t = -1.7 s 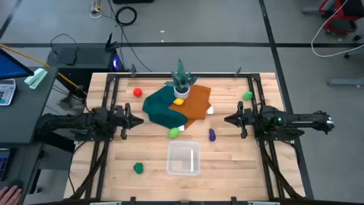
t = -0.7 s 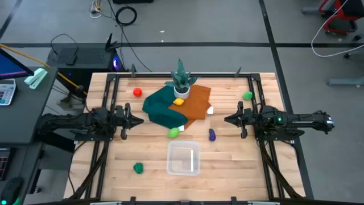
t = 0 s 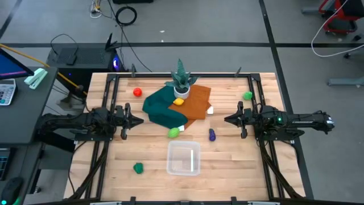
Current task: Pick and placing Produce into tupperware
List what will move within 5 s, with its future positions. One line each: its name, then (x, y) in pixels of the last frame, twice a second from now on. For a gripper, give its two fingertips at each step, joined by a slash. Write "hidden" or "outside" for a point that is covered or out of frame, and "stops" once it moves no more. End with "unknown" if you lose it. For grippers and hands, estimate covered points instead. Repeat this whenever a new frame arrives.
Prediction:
robot's left gripper: (144, 121)/(143, 122) (144, 120)/(143, 122) (144, 120)/(143, 122) (144, 121)/(143, 121) (144, 120)/(143, 121) (144, 120)/(144, 121) (144, 120)/(144, 121) (144, 119)/(144, 119) (142, 113)/(142, 113) (134, 99)/(134, 100) (127, 94)/(127, 94)
robot's right gripper: (224, 120)/(224, 120) (224, 120)/(224, 120) (224, 120)/(224, 120) (224, 120)/(224, 120) (224, 120)/(224, 120) (224, 120)/(224, 120) (224, 120)/(224, 120) (224, 118)/(224, 118) (228, 104)/(228, 104) (237, 95)/(237, 95) (247, 91)/(247, 91)

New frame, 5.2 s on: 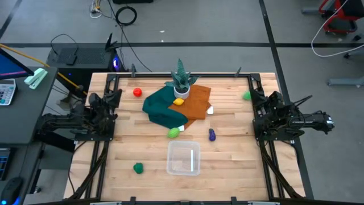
robot's left gripper: (122, 90)/(122, 90) (121, 85)/(121, 85) (120, 76)/(121, 76) (122, 68)/(123, 69) (129, 72)/(130, 72) (135, 77)/(136, 77) (137, 74)/(137, 74) (133, 74)/(134, 74) (132, 76)/(134, 77) (132, 79)/(137, 80) (130, 80)/(135, 82)
robot's right gripper: (250, 90)/(250, 90) (256, 85)/(256, 85) (249, 78)/(249, 78) (255, 76)/(255, 76) (252, 77)/(254, 75) (250, 74)/(254, 73) (249, 73)/(252, 71) (251, 69)/(254, 67) (248, 75)/(251, 73) (244, 77)/(253, 75) (243, 90)/(252, 88)

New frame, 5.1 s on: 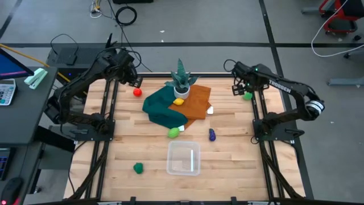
round light green toy vegetable: (247, 96) (247, 96) (247, 96) (247, 96) (247, 96) (246, 95) (244, 93) hidden hidden (224, 137) (220, 142)
robot's right gripper: (243, 92)/(253, 91) (245, 94)/(255, 94) (244, 92)/(254, 93) (242, 94)/(252, 95) (240, 95)/(250, 96) (242, 95)/(248, 95) (240, 93)/(246, 93) (228, 97)/(234, 97) (218, 116)/(222, 114) (220, 138)/(223, 134) (219, 150)/(220, 145)

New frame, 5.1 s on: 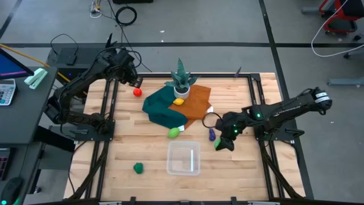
round light green toy vegetable: (219, 143) (199, 136) (184, 142) (180, 150) hidden hidden hidden hidden hidden hidden hidden
robot's right gripper: (216, 148)/(216, 144) (196, 142)/(196, 136) (180, 146)/(180, 139) (177, 158)/(178, 150) (176, 156)/(177, 148) (175, 153)/(176, 146) (175, 156)/(175, 149) (176, 157)/(176, 150) (177, 157)/(177, 149) (178, 157)/(179, 148) (181, 152)/(182, 143)

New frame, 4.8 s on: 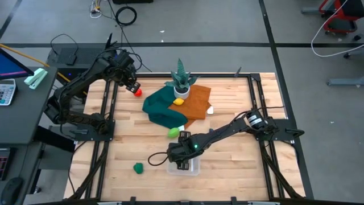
robot's right gripper: (179, 155)/(180, 146) (190, 142)/(192, 132) (204, 130)/(212, 124) (212, 130)/(221, 129) (207, 130)/(219, 131) (208, 132)/(219, 133) (209, 133)/(219, 134) (207, 133)/(217, 134) (209, 135)/(216, 136) (210, 136)/(213, 136) (205, 135)/(208, 135)

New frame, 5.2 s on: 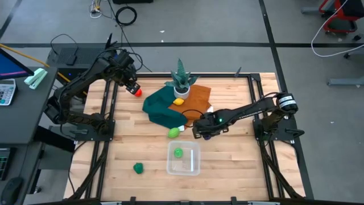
robot's right gripper: (205, 134)/(208, 134) (193, 131)/(196, 130) (186, 145)/(189, 144) (182, 157)/(184, 156) (184, 154)/(187, 153) (186, 155)/(189, 153) stops

